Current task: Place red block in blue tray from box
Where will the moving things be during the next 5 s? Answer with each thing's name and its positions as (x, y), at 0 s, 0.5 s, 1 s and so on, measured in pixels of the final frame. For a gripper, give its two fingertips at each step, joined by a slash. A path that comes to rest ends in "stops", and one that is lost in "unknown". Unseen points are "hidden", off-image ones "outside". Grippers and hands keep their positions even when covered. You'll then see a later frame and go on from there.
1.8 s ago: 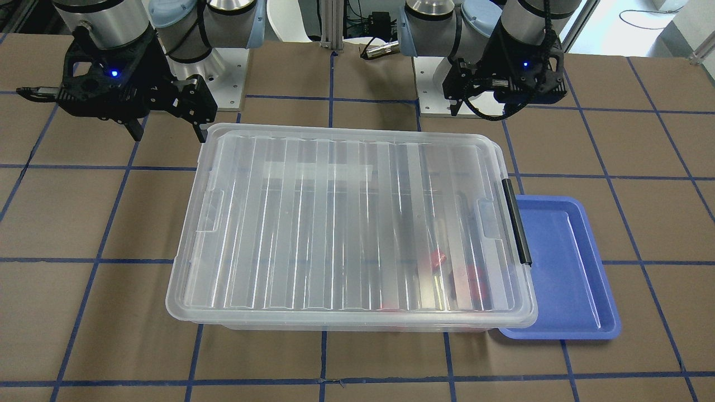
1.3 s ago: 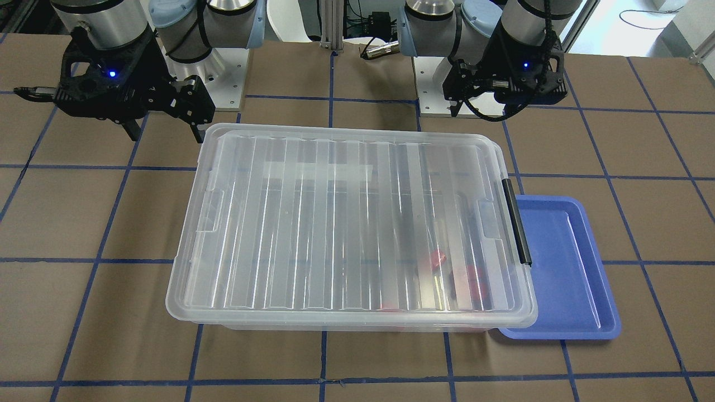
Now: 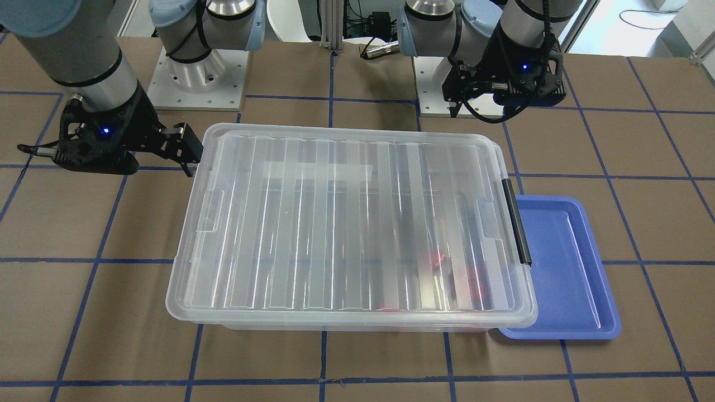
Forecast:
clear plastic box lid: (352, 224) (352, 224) (350, 224) (321, 224) (297, 223) (272, 222) (248, 221) (229, 220) (211, 219) stops
robot's left gripper: (503, 115)/(455, 114) (503, 115)/(455, 114) (504, 114)/(455, 113) (505, 115)/(457, 114) (505, 115)/(457, 114) (506, 115)/(457, 114) (507, 114)/(458, 113) (506, 110)/(457, 109) (508, 128)/(459, 122) (500, 172)/(455, 153) (484, 209)/(444, 187)
robot's right gripper: (190, 171)/(135, 168) (203, 211)/(154, 208) (202, 220)/(153, 219) (170, 222)/(120, 222) (143, 221)/(91, 223) (118, 221)/(65, 222) (93, 218)/(39, 220) (69, 214)/(15, 216) (58, 212)/(4, 212) (51, 209)/outside (27, 183)/outside

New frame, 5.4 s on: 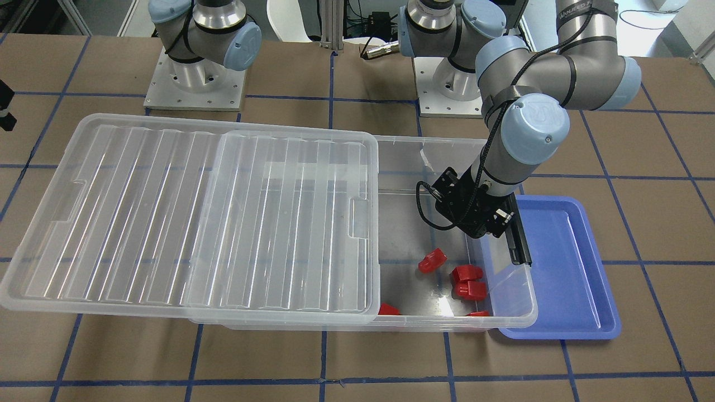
red block: (432, 261) (432, 261) (432, 261) (433, 261) (435, 261) (437, 260) (445, 256) (478, 243) (542, 229) (588, 234) (566, 250)
robot's left gripper: (475, 230)/(441, 203) (457, 249)/(426, 220) (449, 261)/(420, 232) (447, 272)/(419, 243) (444, 275)/(418, 248) (437, 271)/(426, 260) (449, 268)/(437, 257) (476, 241)/(460, 232) (558, 227)/(538, 222) (590, 235)/(573, 233) (566, 255)/(551, 255)
robot's right gripper: (9, 128)/outside (59, 124)/outside (148, 149)/(86, 144) stops

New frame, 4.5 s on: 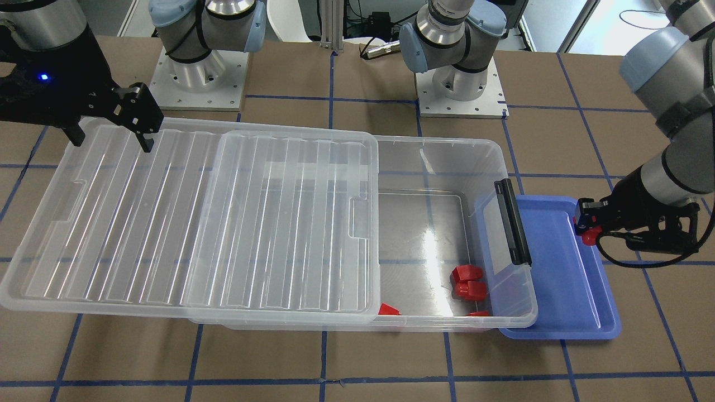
red block: (590, 232) (568, 249) (550, 260) (544, 260) stops
robot's left gripper: (592, 233)/(575, 231) (568, 254)/(553, 254) (552, 261)/(538, 261) (548, 263)/(534, 263) (547, 266)/(534, 266) (559, 265)/(528, 264) (584, 249)/(544, 248) (619, 190)/(571, 189) (559, 131)/(505, 128) (508, 114)/(456, 110) (506, 109)/(455, 106)
robot's right gripper: (147, 148)/(84, 142) (148, 148)/(84, 142) (147, 148)/(84, 142) (148, 149)/(85, 143) (148, 148)/(84, 143) (148, 149)/(84, 143) (149, 150)/(85, 144) (147, 154)/(84, 149) (119, 186)/(58, 184) (38, 185)/outside (21, 186)/outside

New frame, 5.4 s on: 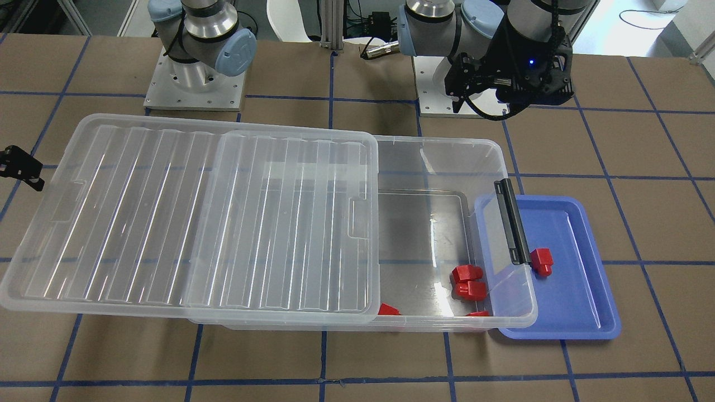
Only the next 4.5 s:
clear plastic box lid: (208, 218) (217, 219) (238, 221) (265, 222) (292, 223) (315, 224) (337, 225) (352, 226) stops
robot's right gripper: (39, 187)/outside (52, 189)/(4, 190) (77, 195)/(30, 195) (104, 201)/(57, 199) (128, 206)/(81, 203) (156, 210)/(109, 206) (181, 209)/(133, 205) (179, 209)/(130, 205) (171, 167)/(114, 164) (218, 148)/(160, 144)

